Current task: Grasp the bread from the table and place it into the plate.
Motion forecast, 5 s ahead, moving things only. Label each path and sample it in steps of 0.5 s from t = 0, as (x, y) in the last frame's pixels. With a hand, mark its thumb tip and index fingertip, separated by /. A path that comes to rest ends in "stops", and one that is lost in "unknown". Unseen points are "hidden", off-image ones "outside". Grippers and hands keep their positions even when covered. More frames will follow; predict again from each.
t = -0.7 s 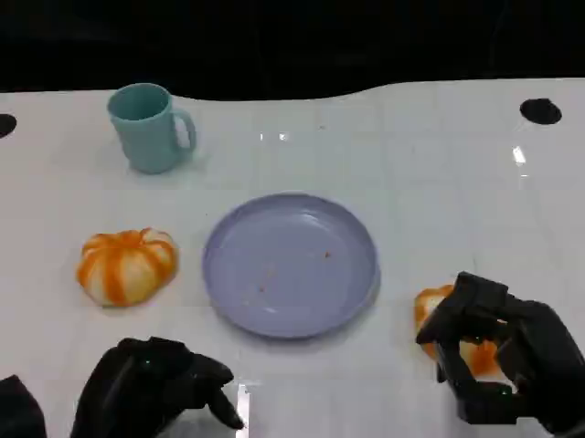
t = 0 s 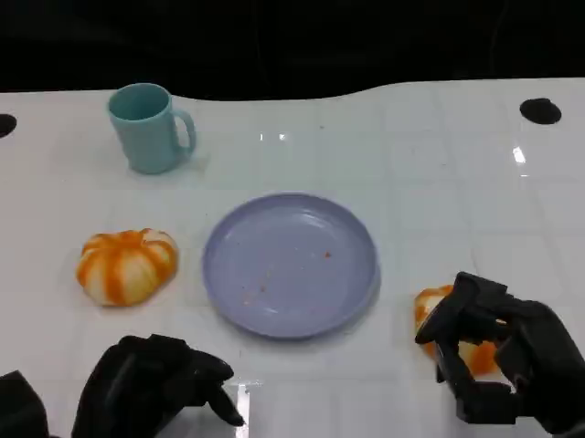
orange striped bread roll: (463, 329) (463, 329) (463, 329) (463, 329) (463, 329) (463, 329) (458, 324) (454, 320) (453, 305) (448, 283) (420, 248)
left black robot hand: (243, 424)/(232, 372) (244, 424)/(234, 373) (244, 423)/(235, 373) (244, 423)/(235, 373) (245, 422)/(236, 372) (248, 423)/(238, 372) (250, 424)/(240, 373) (252, 424)/(241, 374) (253, 425)/(243, 375) stops
right black robot hand: (438, 344)/(416, 341) (433, 363)/(404, 320) (428, 381)/(392, 298) (462, 398)/(414, 295) (464, 391)/(422, 294) (468, 386)/(433, 298) (459, 371)/(428, 296) (450, 356)/(422, 293) (447, 338)/(424, 287) (445, 319)/(425, 275) (420, 291)/(402, 249)

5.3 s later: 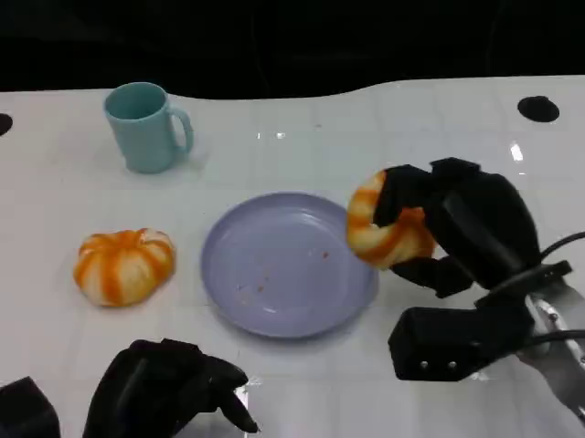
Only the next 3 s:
orange striped bread roll: (393, 220) (327, 219) (309, 247) (291, 275) (284, 286) stops
right black robot hand: (391, 266)/(378, 224) (328, 263)/(310, 218) (319, 273)/(294, 209) (309, 283)/(278, 200) (334, 305)/(300, 224) (380, 329)/(353, 291) (408, 341)/(389, 337)

